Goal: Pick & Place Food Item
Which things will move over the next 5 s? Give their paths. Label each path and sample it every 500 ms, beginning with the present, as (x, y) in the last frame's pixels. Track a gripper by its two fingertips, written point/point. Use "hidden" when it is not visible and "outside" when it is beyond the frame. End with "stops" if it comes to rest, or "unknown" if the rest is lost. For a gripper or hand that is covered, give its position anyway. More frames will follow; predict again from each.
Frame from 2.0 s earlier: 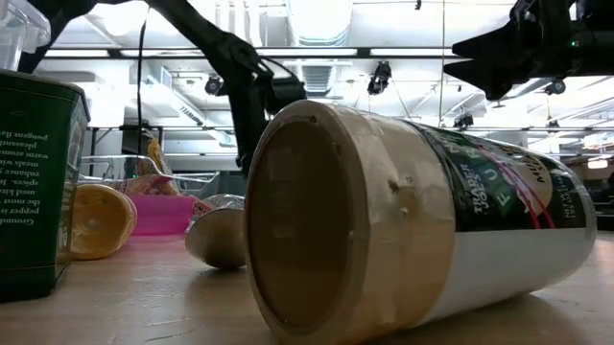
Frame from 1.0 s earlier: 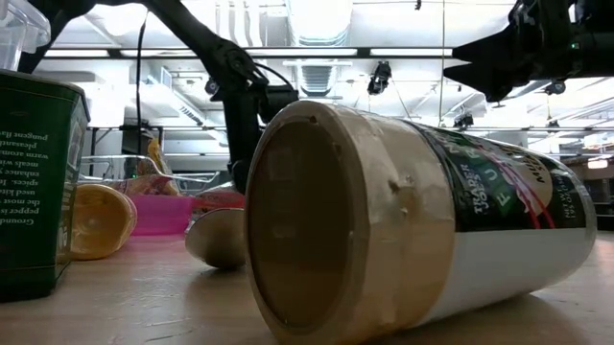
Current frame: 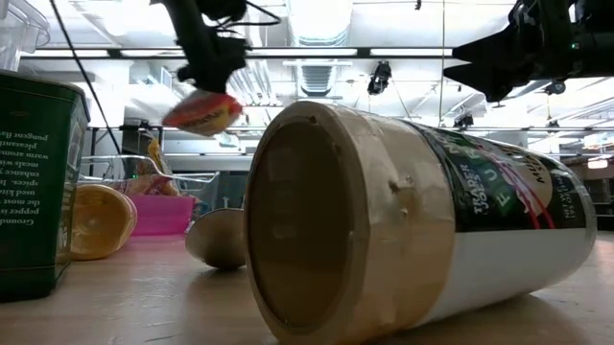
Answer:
red Maruchan ramen packet: (202, 113) (173, 134) (144, 155) (129, 164) (128, 167) (128, 171) stops
robot's left gripper: (222, 112)/(224, 112) (167, 136)/(169, 136) (163, 163)/(165, 164) (160, 163)/(162, 164) (162, 163)/(163, 163) (156, 166)/(163, 167) (159, 142)/(172, 140) (178, 105)/(193, 95) (180, 99)/(199, 84) (162, 101)/(190, 85) (108, 101)/(149, 85)

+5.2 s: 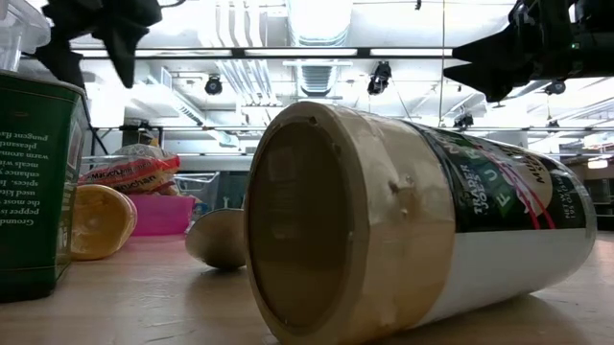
brown bottle with yellow cap: hidden hidden hidden hidden hidden (53, 184) (62, 100) hidden hidden hidden hidden
robot's left gripper: (84, 103)/(127, 89) (47, 150)/(90, 141) (22, 218)/(71, 208) (21, 235)/(54, 227) (25, 234)/(59, 225) (20, 230)/(54, 220) (43, 120)/(70, 103) (47, 37)/(73, 11) outside outside outside

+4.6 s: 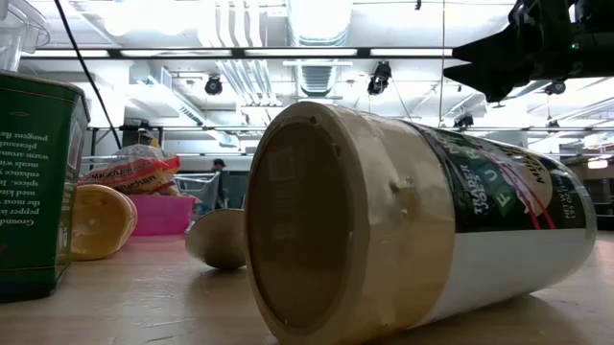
robot's left gripper: outside outside outside outside outside outside (27, 33)/(93, 10) (55, 46)/(140, 57) (94, 113)/(173, 129) (93, 158)/(165, 171) (79, 210)/(157, 217)

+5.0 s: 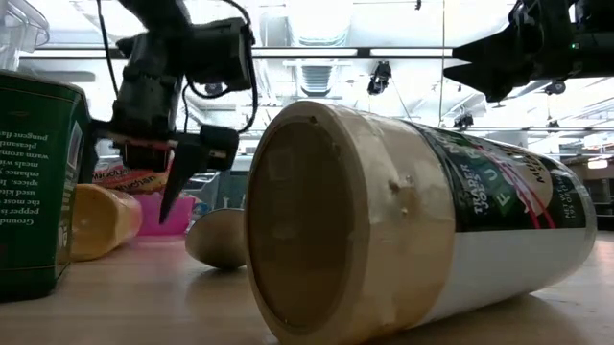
orange plastic bottle: (97, 221) (108, 222) (112, 222) (116, 205) (142, 115) (186, 16) hidden hidden hidden hidden hidden
robot's left gripper: (80, 215)/(158, 221) (93, 225)/(147, 228) (98, 225)/(150, 227) (103, 221)/(151, 222) (136, 142)/(175, 137) (175, 50)/(205, 33) outside outside outside outside outside

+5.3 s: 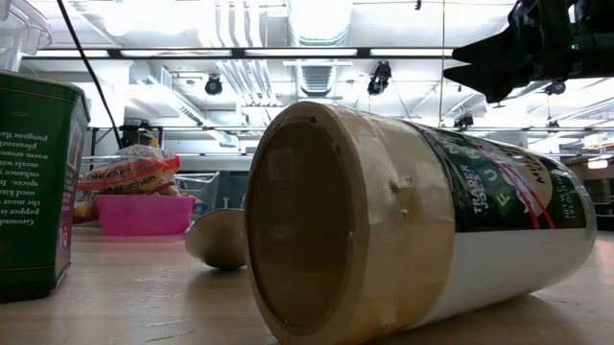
robot's left gripper: outside outside outside outside outside outside outside (51, 20)/(184, 56) (6, 37)/(148, 82) outside/(157, 28) (121, 41)/(206, 58)

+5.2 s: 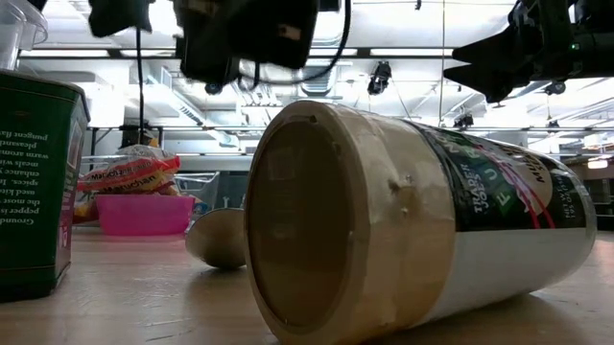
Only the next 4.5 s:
green black-pepper tin: (31, 186) (31, 186) (36, 188) (59, 209) (73, 253) stops
robot's left gripper: (96, 36)/(188, 64) (67, 64)/(178, 107) (32, 53)/(158, 104) (126, 150)/(232, 171) (88, 87)/(204, 120) (70, 131)/(186, 150) (95, 97)/(189, 111) (120, 174)/(200, 179) (107, 199)/(183, 205) (87, 207)/(162, 215)

